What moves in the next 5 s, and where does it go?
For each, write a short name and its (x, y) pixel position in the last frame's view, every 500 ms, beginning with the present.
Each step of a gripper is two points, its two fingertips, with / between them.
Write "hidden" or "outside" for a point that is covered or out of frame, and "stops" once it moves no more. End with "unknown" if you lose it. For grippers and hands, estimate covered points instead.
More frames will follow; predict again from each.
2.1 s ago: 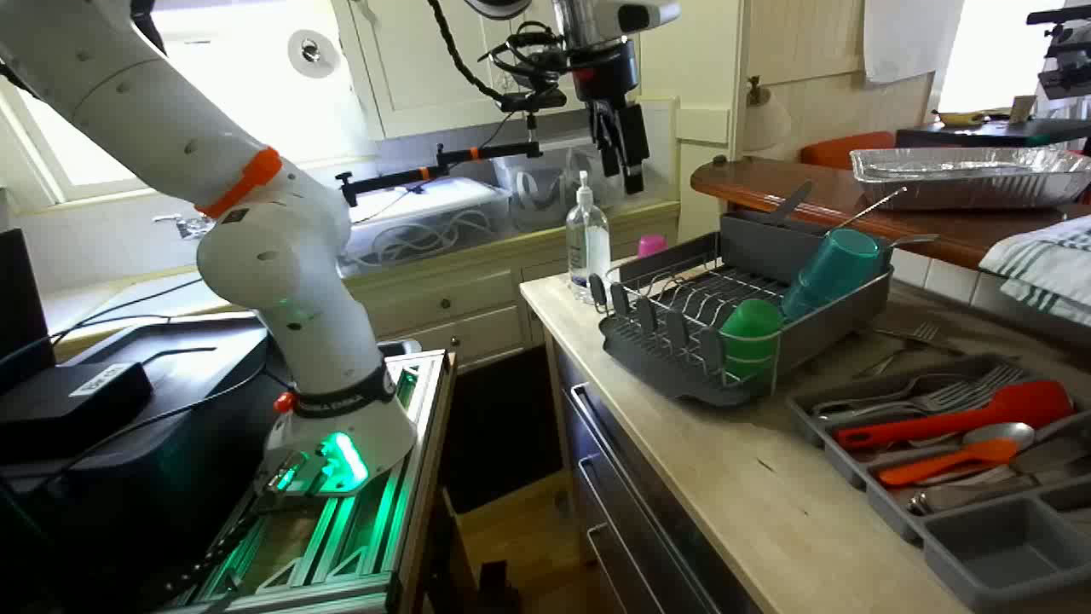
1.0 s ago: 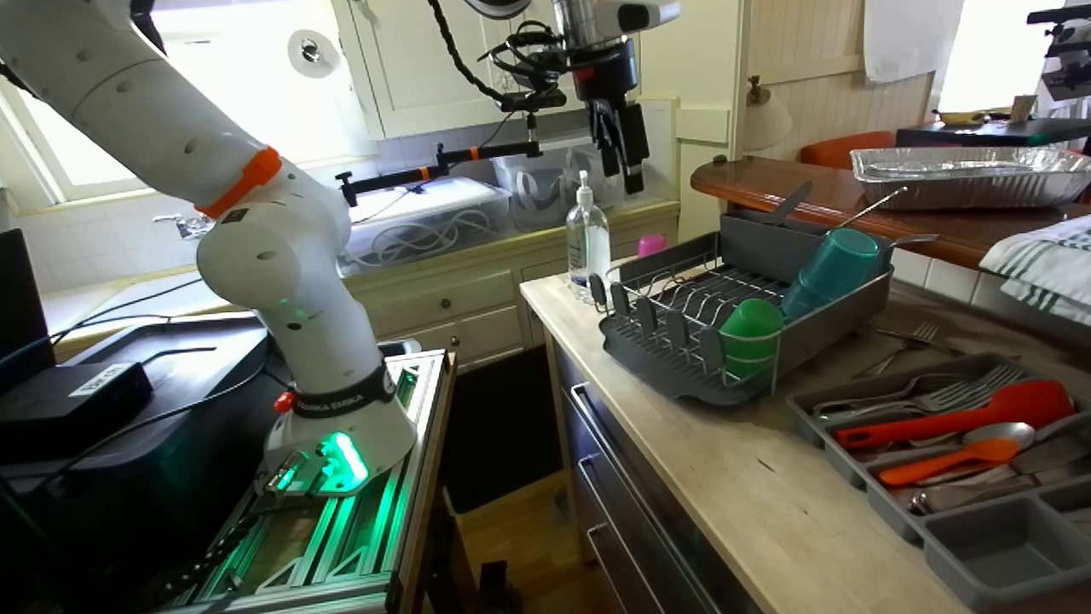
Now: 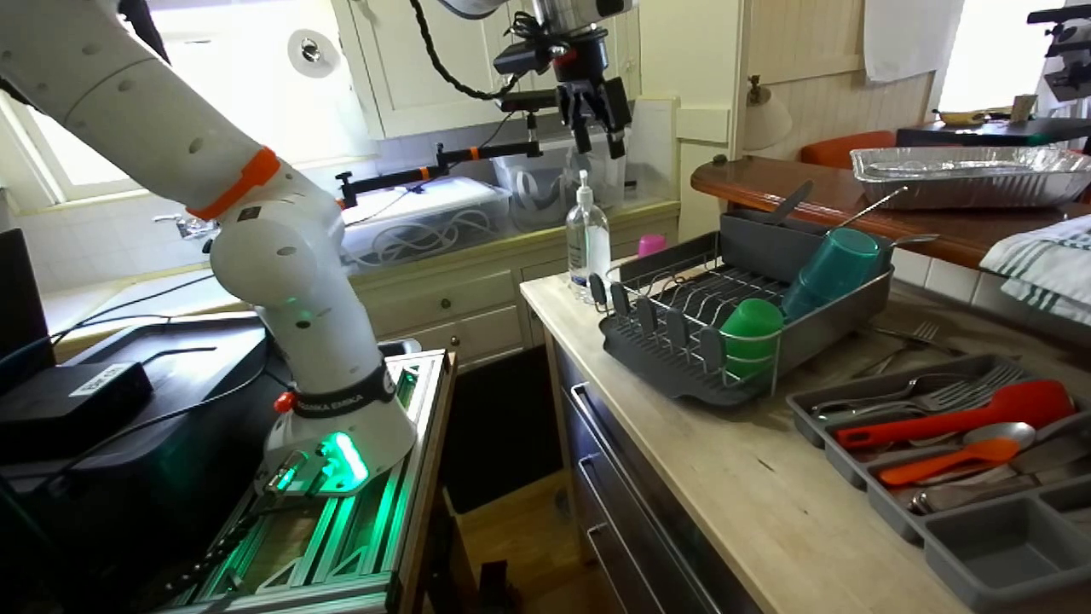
clear pump bottle: (588, 246) (588, 246) (588, 246) (588, 246) (588, 246) (589, 245) (591, 244) (594, 242) (609, 217) (618, 182) (617, 154)
gripper: (618, 158)/(587, 155) (612, 147)/(569, 151) (622, 157)/(575, 163) (618, 160)/(571, 167) (604, 183)/(562, 190) (613, 191)/(573, 199) (608, 199)/(579, 204) (602, 202)/(587, 205) (619, 173)/(602, 178) (617, 119)/(596, 123) (624, 78)/(601, 83)

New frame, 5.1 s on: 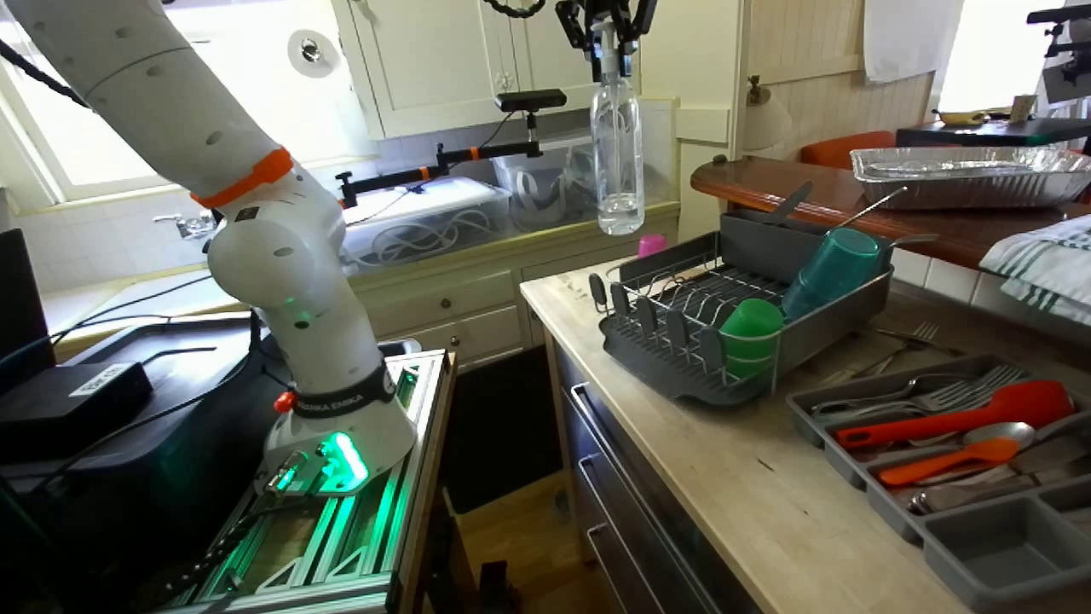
clear pump bottle: (617, 147) (641, 161) (670, 178) (724, 226) (774, 258) (821, 279) (922, 361) (1037, 478) (1036, 539) (1070, 574) (1083, 592)
gripper: (626, 78)/(602, 83) (643, 83)/(620, 87) (680, 90)/(659, 94) (733, 132)/(709, 132) (817, 151)/(780, 150) (833, 160)/(794, 158) (1009, 208)/(941, 204) outside outside outside outside

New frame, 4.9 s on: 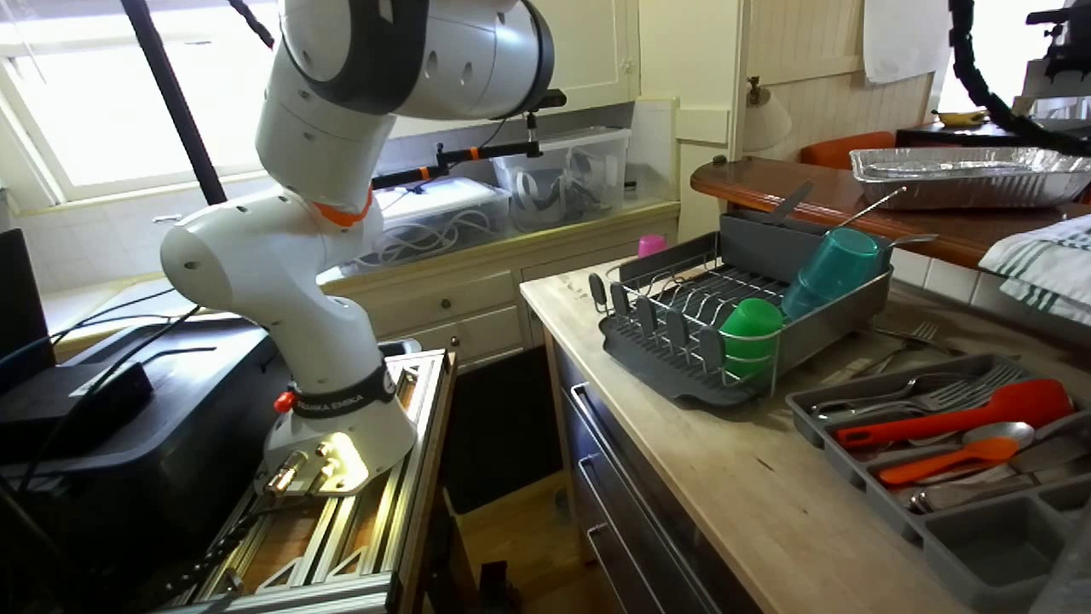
gripper: outside outside outside outside outside outside outside outside outside (818, 19)/(742, 37) (753, 64)/(690, 71)

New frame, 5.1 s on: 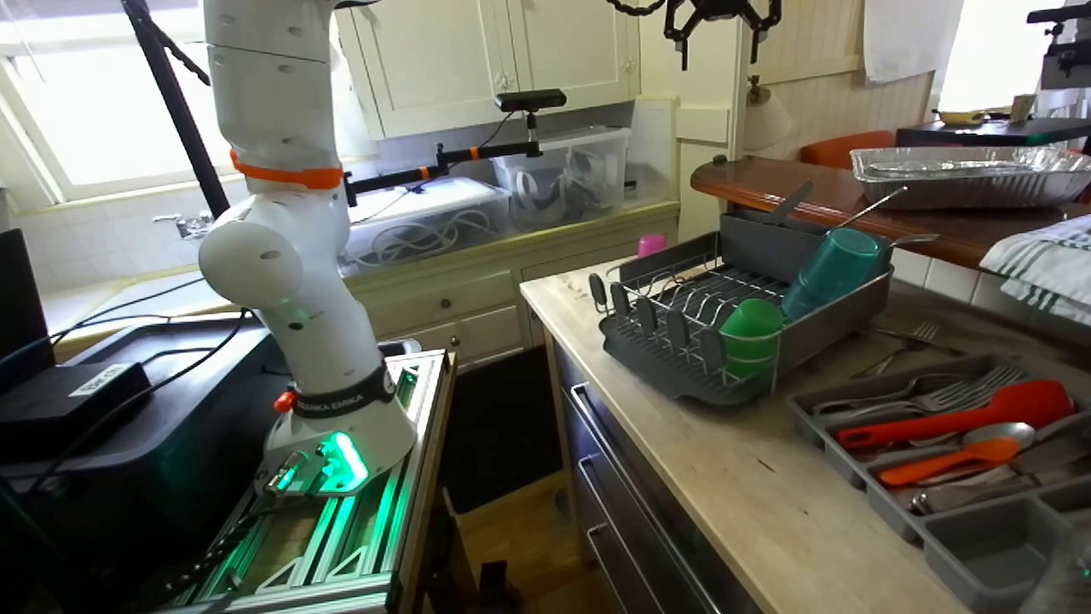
gripper: (753, 64)/(689, 71) (729, 83)/(672, 88) (672, 134)/(629, 135) (665, 163)/(626, 162) (665, 166)/(625, 166) (655, 213)/(617, 210) (663, 234)/(625, 233) (664, 239)/(627, 240) (659, 253)/(623, 253) stops

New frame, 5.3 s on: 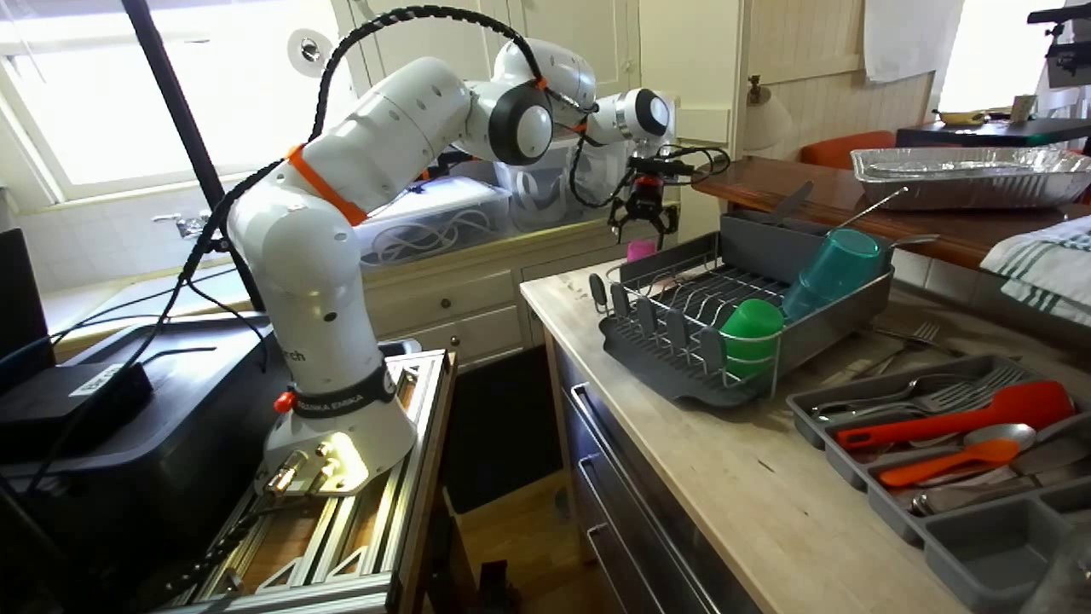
gripper: (658, 250)/(620, 245) (655, 240)/(618, 235) (640, 237)/(603, 237) (645, 239)/(608, 244) (660, 221)/(623, 230) (662, 240)/(626, 245) (644, 255)/(608, 254) (645, 255)/(610, 254) (653, 257)/(618, 257) (667, 259)/(633, 258) (654, 259)/(621, 258)

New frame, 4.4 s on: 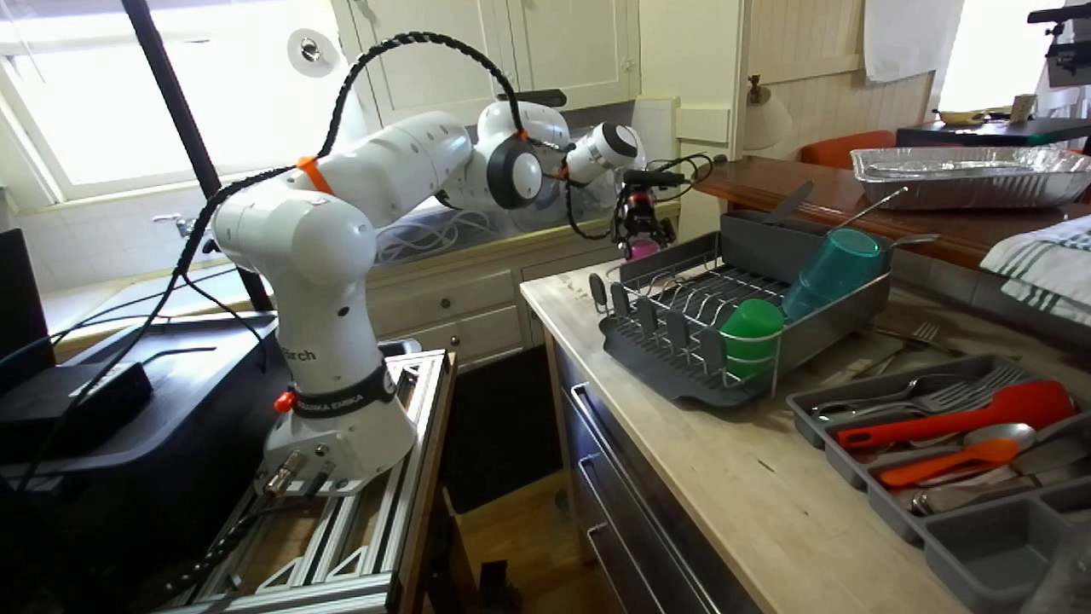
pink plastic cup: (644, 258) (644, 259) (632, 263) (630, 264) (629, 264) (629, 264) (629, 264) (633, 257) (645, 242) (658, 226) (665, 217)
gripper: (665, 258)/(631, 258) (660, 259)/(626, 259) (640, 264)/(606, 260) (642, 273)/(608, 269) (643, 275)/(608, 271) (647, 276)/(610, 277) (645, 277)/(614, 279) (652, 270)/(622, 273) (669, 257)/(640, 259) (678, 227)/(650, 230) (681, 213)/(655, 215)

